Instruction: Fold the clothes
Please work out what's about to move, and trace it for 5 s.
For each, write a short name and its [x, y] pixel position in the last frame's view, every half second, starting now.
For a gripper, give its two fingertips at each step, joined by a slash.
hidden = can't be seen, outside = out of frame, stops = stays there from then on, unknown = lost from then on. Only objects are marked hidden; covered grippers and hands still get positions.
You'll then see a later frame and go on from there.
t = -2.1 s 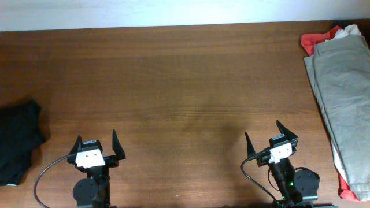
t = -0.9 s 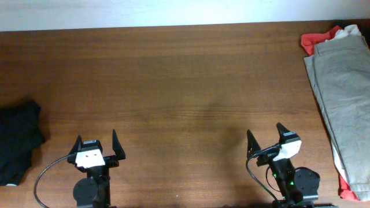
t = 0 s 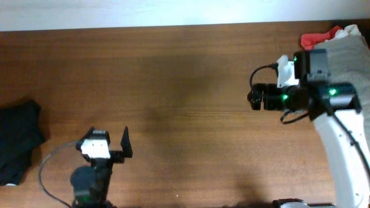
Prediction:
grey-green shorts: [346, 109] [346, 109] [346, 109] [346, 109] [346, 109] [344, 110] [330, 114] [314, 117] [279, 109] [242, 105] [232, 106]
white printed T-shirt: [351, 110] [351, 110] [351, 110] [351, 110] [351, 110] [349, 110] [331, 110] [309, 110] [308, 110] stops
red garment: [345, 109] [345, 109] [345, 109] [345, 109] [345, 109] [343, 109] [326, 110] [305, 111] stops
black garment with white label: [361, 101] [361, 101] [361, 101] [361, 101] [361, 101] [360, 101] [350, 103] [336, 107] stops
robot's left gripper: [95, 127]/[126, 128] [127, 78]/[153, 81] [138, 85]/[162, 88] [146, 83]/[170, 88] [146, 81]/[170, 86] [146, 81]/[170, 86] [146, 78]/[170, 84] [146, 76]/[170, 82] [146, 75]/[170, 81] stops
robot's right gripper: [249, 97]/[278, 98] [292, 93]/[320, 103] [315, 84]/[341, 98] [323, 91]/[346, 103] [316, 94]/[330, 101] [319, 101]/[320, 101] [275, 85]/[275, 85] [312, 96]/[312, 96] [310, 54]/[310, 54] [214, 65]/[215, 65] [247, 38]/[258, 37]

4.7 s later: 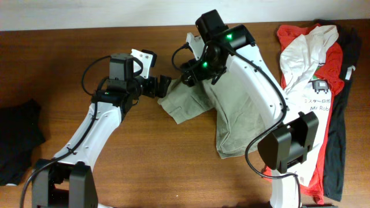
white printed T-shirt: [304, 110] [305, 110] [307, 111] [318, 109] [339, 107] [345, 108] stops
red garment: [305, 111] [305, 111] [305, 111] [317, 107] [335, 102] [340, 101] stops
black garment with white label: [336, 107] [336, 107] [336, 107] [346, 106] [356, 97] stops
robot's left gripper: [146, 73]/[170, 79] [146, 73]/[170, 79] [146, 73]/[170, 79] [146, 73]/[170, 79] [146, 71]/[170, 77] [129, 75]/[154, 78] [137, 90]/[160, 92] stops
robot's right gripper: [183, 81]/[205, 73] [271, 68]/[271, 68] [286, 113]/[286, 113] [308, 112]/[308, 112] [348, 120]/[348, 120] [303, 75]/[327, 88] [230, 101]/[253, 104] [204, 102]/[225, 100] [209, 90]/[220, 89] [211, 80]/[219, 79] [202, 86]/[212, 85]

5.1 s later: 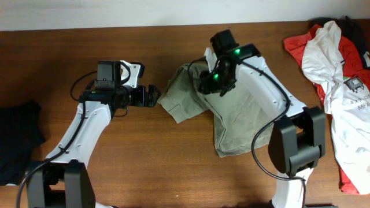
grey-green shorts: [231, 103] [231, 103] [227, 99] [224, 95] [223, 94] [208, 93] [187, 95] stops
robot's left gripper: [136, 92]/[160, 93] [136, 92]/[160, 94] [150, 80]/[169, 79] [169, 93]/[188, 93] [175, 99]/[190, 105] [134, 76]/[134, 76] [115, 73]/[115, 73] stops
robot's right gripper: [200, 91]/[211, 90] [229, 71]/[229, 71] [241, 34]/[241, 34] [200, 36]/[200, 36] [195, 30]/[195, 30] [191, 41]/[191, 41] [168, 101]/[185, 97] [172, 99]/[188, 97] [207, 68]/[226, 68] [183, 92]/[202, 91] [182, 93]/[199, 91]

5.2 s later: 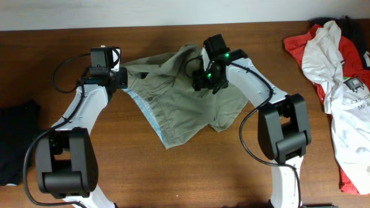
grey-green shorts: [187, 93] [187, 93] [181, 70] [175, 56] [168, 80] [179, 68] [165, 76] [150, 85] [142, 92] [139, 99] [145, 101]
robot's left gripper: [116, 75]/[116, 75] [116, 75]/[116, 75] [111, 58]/[111, 58] outside outside [118, 8]/[118, 8] [96, 23]/[96, 23] [68, 45]/[68, 45] [51, 84]/[51, 84] [57, 84]/[57, 84] [33, 72]/[39, 69]
robot's right gripper: [193, 87]/[210, 85] [187, 94]/[187, 94] [238, 38]/[238, 38] [305, 8]/[305, 8] outside [276, 22]/[276, 22] [234, 50]/[234, 50] [190, 78]/[190, 78] [186, 110]/[186, 110] [189, 131]/[190, 131] [207, 127]/[207, 127]

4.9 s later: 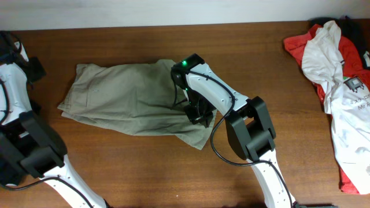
grey-green shorts: [145, 101] [145, 101] [145, 101] [148, 101] [159, 93] [170, 86] [172, 84] [172, 84] [195, 84] [190, 83] [178, 87]
robot's left gripper: [32, 76]/[36, 75] [44, 70]/[61, 64] [69, 85]/[85, 77] [88, 88]/[88, 88] [90, 90]/[90, 90] [103, 95]/[103, 95] [101, 96]/[112, 86] [101, 96]/[112, 87] [104, 96]/[110, 91] stops
robot's right gripper: [207, 127]/[207, 127] [180, 94]/[206, 86] [191, 107]/[216, 108] [195, 102]/[220, 104] [206, 103]/[207, 103] [232, 71]/[254, 76] [219, 83]/[238, 88] [225, 78]/[241, 86] [244, 89]/[244, 89] [225, 74]/[225, 74] [191, 86]/[192, 85]

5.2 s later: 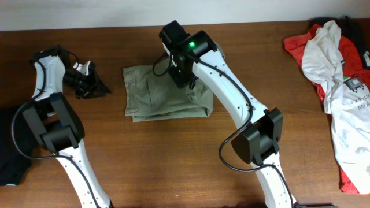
grey-green shorts: [173, 88] [160, 92] [151, 96] [145, 102] [147, 106] [146, 106] [146, 106] [146, 107] [142, 106] [136, 103] [136, 103]
robot's left gripper: [108, 94]/[111, 92] [109, 91]/[112, 88] [117, 93]/[117, 93] [120, 94]/[120, 94] [120, 94]/[120, 94] [119, 93]/[121, 92] [119, 93]/[121, 92] [119, 93]/[121, 92] [119, 93]/[121, 92] [89, 94]/[92, 90] [77, 87]/[81, 82]
robot's right gripper: [185, 79]/[185, 79] [163, 86]/[163, 86] [164, 85]/[165, 85] [116, 115]/[134, 93] [197, 99]/[197, 99] [147, 92]/[147, 91] [164, 81]/[164, 81] [156, 103]/[156, 103] [129, 77]/[131, 76] [160, 92]/[161, 92] [110, 102]/[129, 87]

